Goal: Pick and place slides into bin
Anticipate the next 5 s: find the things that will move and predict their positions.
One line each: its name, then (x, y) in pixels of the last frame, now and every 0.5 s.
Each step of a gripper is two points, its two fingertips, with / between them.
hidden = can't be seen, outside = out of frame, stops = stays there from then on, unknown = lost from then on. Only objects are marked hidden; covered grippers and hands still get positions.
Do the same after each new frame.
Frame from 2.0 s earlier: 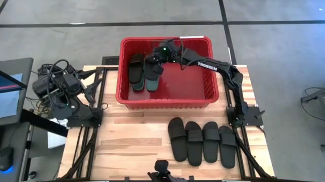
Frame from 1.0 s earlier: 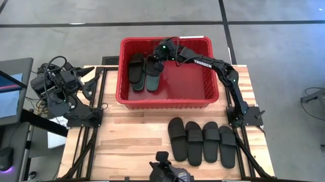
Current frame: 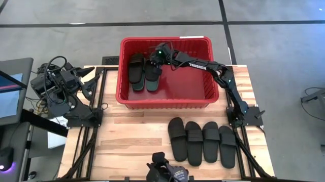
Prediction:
robot's left gripper: (96, 68)/(101, 76) (96, 68)/(101, 76) (96, 68)/(101, 76) (96, 68)/(101, 76) (96, 68)/(101, 76) (96, 68)/(101, 76) (96, 68)/(101, 76) (104, 78)/(110, 85) (116, 81)/(124, 86) (128, 82)/(136, 87) (132, 78)/(140, 83)
robot's right gripper: (152, 60)/(152, 59) (150, 63)/(151, 60) (149, 64)/(150, 61) (147, 62)/(148, 57) (145, 61)/(146, 55) (148, 54)/(149, 49) (162, 63)/(162, 57) (181, 79)/(179, 73) (197, 76)/(193, 70) (225, 70)/(224, 65) (239, 71)/(239, 67)

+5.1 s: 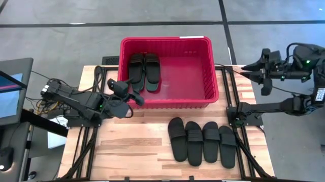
robot's left gripper: (134, 78)/(142, 82) (157, 82)/(163, 89) (162, 84)/(168, 91) (163, 84)/(168, 92) (163, 86)/(169, 93) (166, 90)/(170, 98) (166, 91)/(170, 98) (166, 92)/(170, 100) (166, 97)/(169, 105) (164, 103)/(167, 111) (167, 104)/(171, 111)
robot's right gripper: (239, 73)/(239, 69) (238, 80)/(238, 77) (236, 85)/(236, 81) (230, 91)/(230, 87) (224, 97)/(223, 94) (223, 108)/(220, 105) (224, 120)/(221, 118) (228, 129)/(226, 127) (228, 129)/(227, 127) (232, 144)/(231, 141) (239, 153)/(237, 150)

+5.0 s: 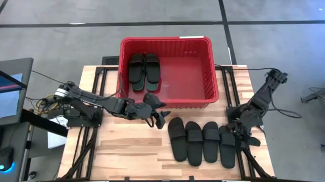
black slide sandal: (227, 147) (227, 147) (227, 147) (227, 147) (227, 146) (227, 146) (227, 145) (225, 145) (224, 145) (218, 137) (213, 126)
robot's left gripper: (167, 104)/(171, 111) (171, 112)/(175, 118) (171, 112)/(174, 119) (170, 112)/(173, 120) (170, 112)/(173, 119) (170, 112)/(173, 119) (171, 111)/(174, 119) (171, 111)/(174, 119) (173, 112)/(175, 120) (174, 114)/(176, 123) (175, 111)/(177, 120)
robot's right gripper: (239, 153)/(237, 150) (233, 154)/(232, 152) (226, 149)/(226, 146) (227, 151)/(227, 144) (228, 148)/(228, 140) (228, 143)/(228, 137) (228, 136)/(228, 136) (231, 134)/(231, 134) (225, 134)/(225, 134) (217, 127)/(217, 127) (212, 114)/(212, 114)

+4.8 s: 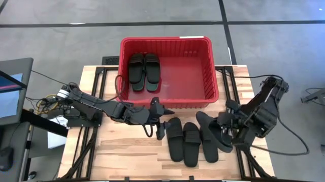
black slide sandal: (214, 131) (210, 116) (205, 97) (199, 81) (193, 72) (192, 67) (194, 61) stops
robot's left gripper: (175, 113)/(177, 122) (173, 109)/(175, 120) (166, 107)/(169, 118) (162, 114)/(165, 124) (155, 118)/(156, 128) (147, 100)/(151, 110) (147, 90)/(152, 99) (147, 87)/(152, 96) (146, 86)/(152, 95) stops
robot's right gripper: (213, 120)/(213, 120) (210, 105)/(210, 105) (205, 86)/(205, 86) (201, 70)/(201, 70) (193, 65)/(193, 65) (191, 64)/(191, 64) (194, 58)/(194, 58) (192, 61)/(192, 61) (191, 57)/(191, 57) (193, 57)/(193, 57) (194, 59)/(194, 59)

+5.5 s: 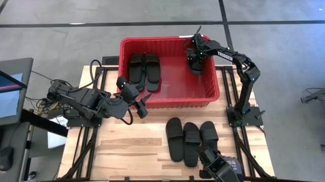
black slide sandal: (194, 62) (194, 64) (193, 67) stops
robot's left gripper: (146, 85)/(152, 93) (146, 85)/(152, 93) (146, 85)/(152, 93) (146, 86)/(151, 94) (145, 88)/(151, 96) (145, 91)/(150, 100) stops
robot's right gripper: (193, 58)/(193, 58) (193, 61)/(193, 59) (193, 64)/(194, 61) (192, 67)/(193, 61) (195, 66)/(196, 60) (196, 71)/(197, 64) (198, 90)/(199, 82) (211, 120)/(210, 112) (213, 137)/(212, 128) (219, 148)/(219, 139) (214, 148)/(214, 142)

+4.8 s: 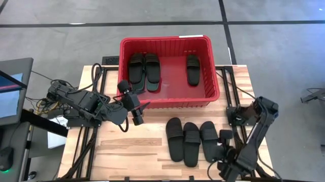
black slide sandal: (209, 141) (209, 141) (209, 141) (209, 141) (209, 141) (209, 141) (210, 142) (213, 147) (211, 147) (206, 135) (198, 108)
robot's right gripper: (217, 149)/(217, 141) (210, 146)/(211, 140) (211, 145)/(212, 137) (211, 145)/(211, 137) (211, 142)/(211, 134) (208, 140)/(209, 134) (209, 135)/(209, 135) (213, 136)/(213, 136) (212, 139)/(212, 139) (201, 125)/(201, 125) (194, 99)/(194, 99)

